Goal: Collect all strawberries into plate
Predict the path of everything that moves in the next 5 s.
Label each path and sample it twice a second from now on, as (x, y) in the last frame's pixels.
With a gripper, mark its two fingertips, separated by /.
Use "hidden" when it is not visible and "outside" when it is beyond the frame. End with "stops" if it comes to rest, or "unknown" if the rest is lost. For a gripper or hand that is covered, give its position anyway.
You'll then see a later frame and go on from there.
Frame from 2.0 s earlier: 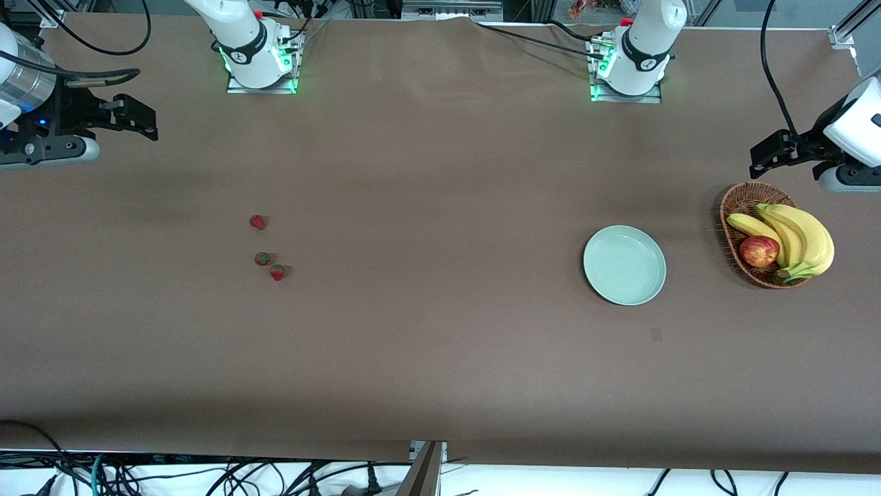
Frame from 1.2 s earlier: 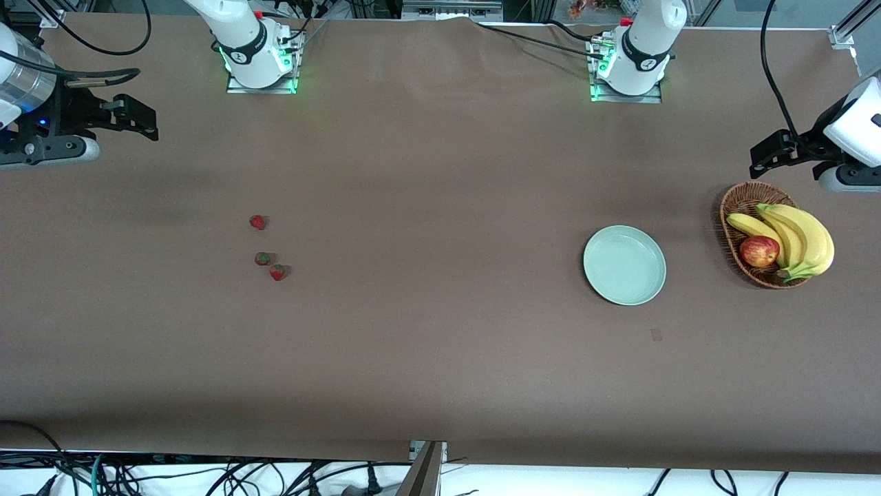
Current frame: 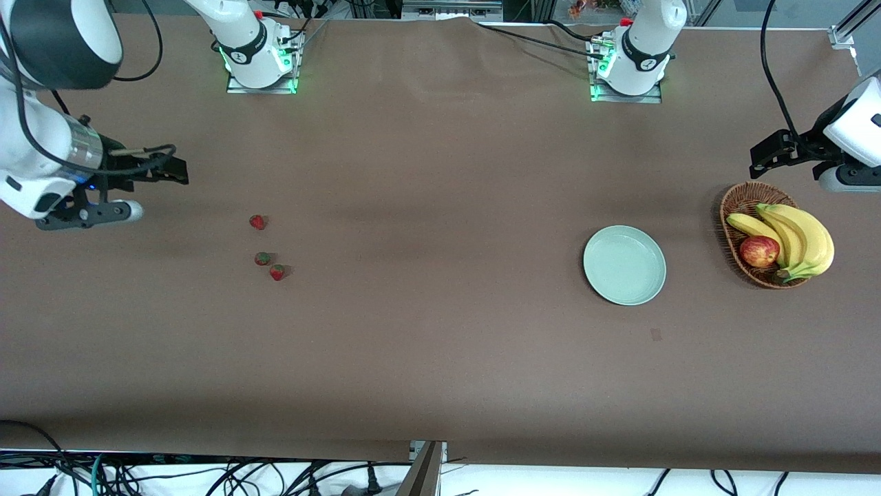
red strawberry: (277, 273) (277, 273) hidden hidden hidden (277, 273) hidden hidden hidden hidden (508, 226)
robot's left gripper: (753, 173)/(811, 174) (753, 173)/(811, 173) (752, 172)/(810, 172) (752, 172)/(811, 172) (753, 172)/(811, 172) (753, 172)/(811, 172) (753, 172)/(811, 172) (752, 170)/(810, 171) (743, 167)/(798, 168) (722, 171)/(773, 172) (677, 209)/(722, 213)
robot's right gripper: (133, 185)/(183, 179) (196, 247)/(239, 238) (250, 280)/(287, 271) (258, 281)/(293, 271) (261, 276)/(292, 267) (272, 273)/(284, 269) (322, 271)/(335, 267) (428, 251)/(441, 251) (492, 232)/(504, 232) (505, 225)/(518, 224) (462, 259)/(499, 261)

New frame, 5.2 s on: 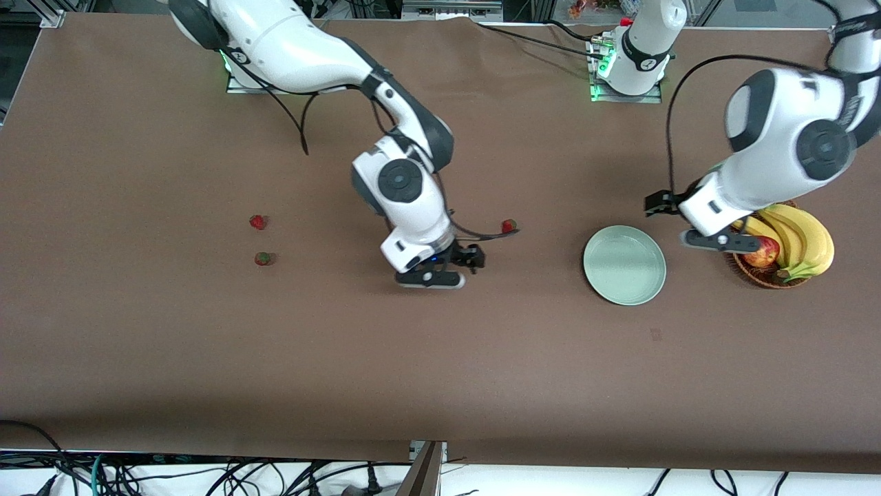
dark red strawberry: (263, 258) (263, 258) hidden hidden hidden hidden hidden hidden hidden hidden (510, 244)
robot's left gripper: (650, 213)/(692, 218) (537, 219)/(574, 216) (495, 218)/(519, 215) (499, 226)/(517, 225) (502, 227)/(515, 225) (539, 234)/(553, 233) (610, 249)/(625, 251) (640, 257)/(653, 262) (650, 260)/(662, 266) (643, 258)/(671, 272) (633, 255)/(669, 271)
robot's right gripper: (435, 269)/(473, 270) (343, 284)/(384, 278) (262, 288)/(302, 280) (243, 281)/(280, 275) (239, 265)/(275, 259) (247, 261)/(262, 259) (272, 268)/(285, 266) (362, 252)/(376, 253) (451, 241)/(464, 243) (494, 239)/(507, 240) (507, 244)/(524, 244)

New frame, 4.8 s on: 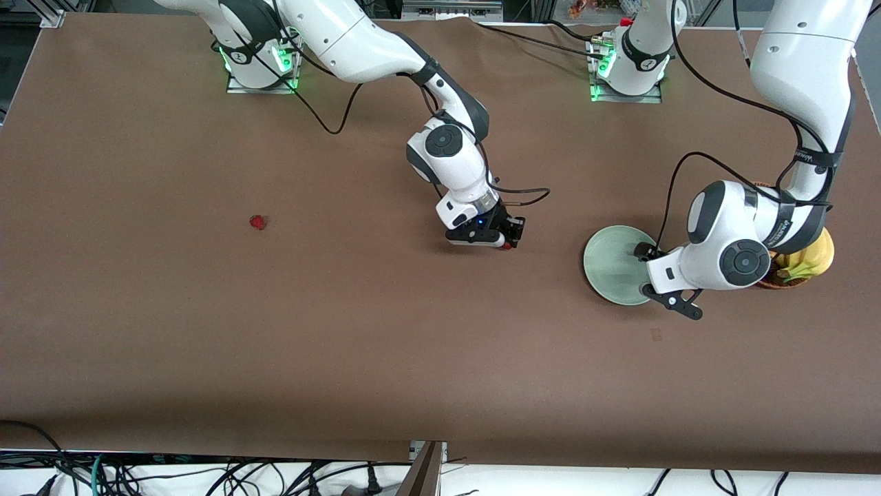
dark red strawberry: (508, 244) (512, 244) (512, 244) hidden hidden hidden hidden hidden hidden hidden (618, 265)
red strawberry: (257, 222) (257, 222) (257, 222) (257, 222) (257, 222) (257, 222) (257, 222) (257, 222) (257, 222) (264, 231) (325, 247)
robot's left gripper: (642, 258)/(677, 275) (617, 252)/(653, 265) (574, 251)/(612, 256) (498, 251)/(533, 246) (489, 249)/(522, 239) (499, 248)/(516, 243) (524, 248)/(538, 243) (613, 255)/(629, 255) (614, 260)/(631, 265) (610, 261)/(646, 272) (634, 269)/(675, 279)
robot's right gripper: (502, 245)/(515, 246) (495, 249)/(526, 250) (417, 264)/(457, 264) (317, 263)/(359, 260) (249, 259)/(291, 256) (210, 257)/(249, 252) (228, 234)/(263, 231) (234, 220)/(268, 217) (246, 216)/(261, 215) (252, 218)/(262, 218) (314, 242)/(324, 242)

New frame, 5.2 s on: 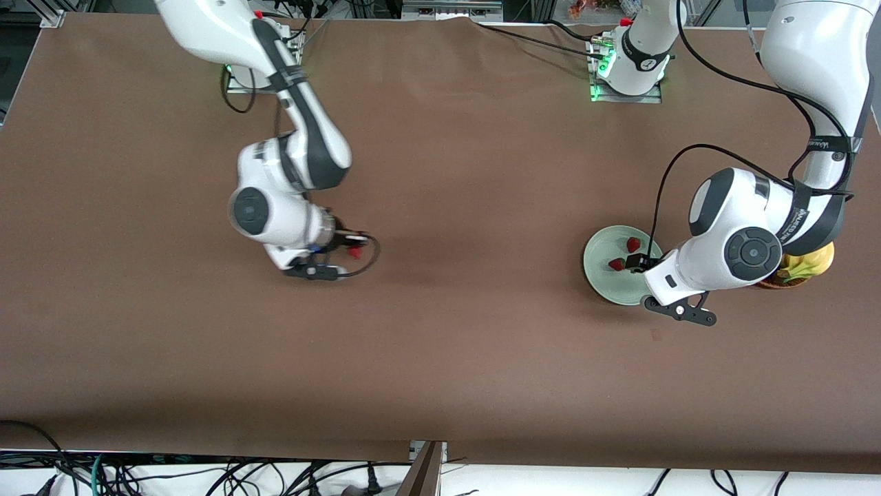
red strawberry: (354, 252) (487, 250) (519, 251) hidden hidden hidden hidden hidden hidden hidden hidden
robot's left gripper: (634, 268)/(675, 279) (631, 267)/(671, 277) (630, 266)/(669, 277) (624, 265)/(663, 276) (572, 264)/(611, 265) (516, 258)/(551, 250) (513, 255)/(544, 248) (525, 258)/(536, 255) (586, 255)/(599, 253) (612, 259)/(626, 259) (600, 259)/(639, 260)
robot's right gripper: (357, 242)/(366, 243) (487, 242)/(496, 244) (519, 237)/(529, 239) (493, 244)/(521, 250) (405, 253)/(445, 255) (283, 255)/(328, 254) (148, 232)/(201, 230) (89, 173)/(147, 170) (62, 149)/(122, 148) (71, 149)/(132, 147) (74, 153)/(134, 150)

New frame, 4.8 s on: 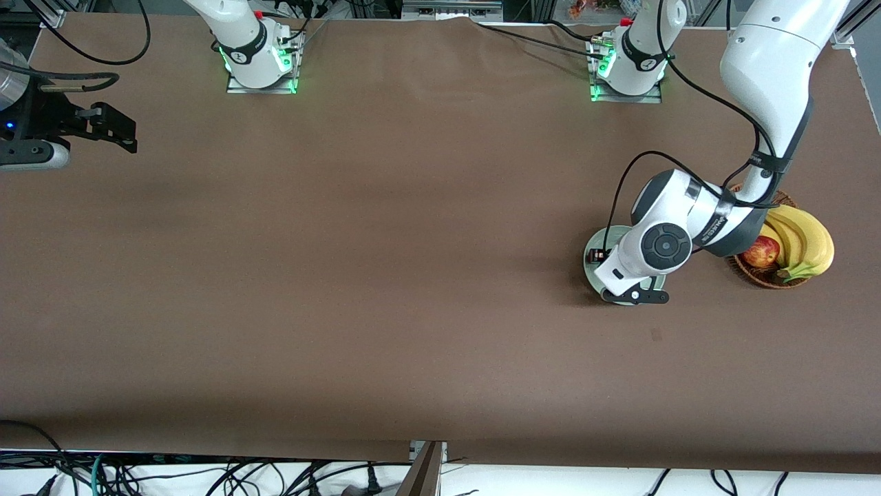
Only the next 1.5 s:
robot's left gripper: (602, 259)/(634, 260) (617, 268)/(660, 268) (676, 218)/(727, 221) (744, 190)/(802, 193)

